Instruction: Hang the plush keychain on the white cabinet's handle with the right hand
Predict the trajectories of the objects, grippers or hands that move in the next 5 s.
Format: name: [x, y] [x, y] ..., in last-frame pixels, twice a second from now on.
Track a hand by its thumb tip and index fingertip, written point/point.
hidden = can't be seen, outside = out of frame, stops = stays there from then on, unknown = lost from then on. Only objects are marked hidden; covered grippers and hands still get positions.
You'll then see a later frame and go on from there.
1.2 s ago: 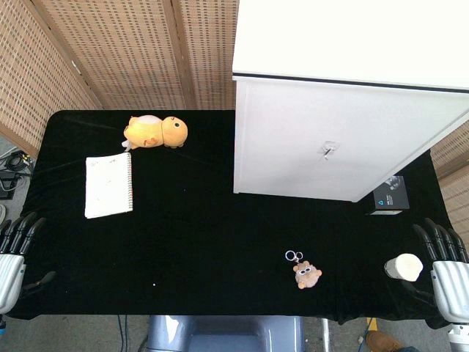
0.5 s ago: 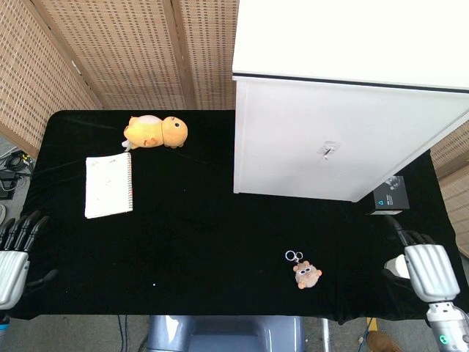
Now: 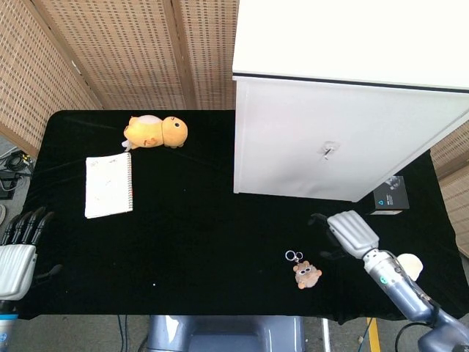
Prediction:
brown plush keychain: [306, 273] [306, 273] [306, 273] [306, 273] [306, 273] [306, 273] [306, 273] [305, 272] [303, 271] [298, 265] [296, 251]
right robot hand: [320, 254]/[309, 223] [296, 253]/[288, 237] [293, 259]/[284, 249] [290, 259]/[284, 251] [290, 258]/[285, 252] [289, 258]/[286, 253] [289, 258]/[286, 254] [288, 258]/[285, 254] [287, 257]/[284, 252] [285, 251]/[282, 245] [289, 235]/[286, 226]

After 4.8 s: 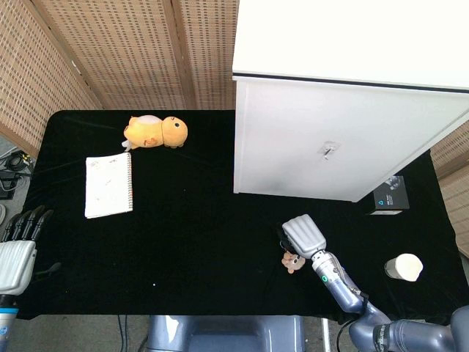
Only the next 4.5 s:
brown plush keychain: [293, 259] [300, 238] [307, 207] [327, 194] [317, 177] [314, 178] [315, 177] [320, 176] [317, 177] [316, 177]
right robot hand: [284, 244]/[280, 235] [296, 221]/[294, 213] [313, 195]/[310, 187] [331, 172]/[328, 164] [327, 158]/[326, 151] [322, 157]/[320, 151] [322, 156]/[320, 150] [323, 153]/[321, 147] [330, 162]/[329, 146] [364, 192]/[368, 170]

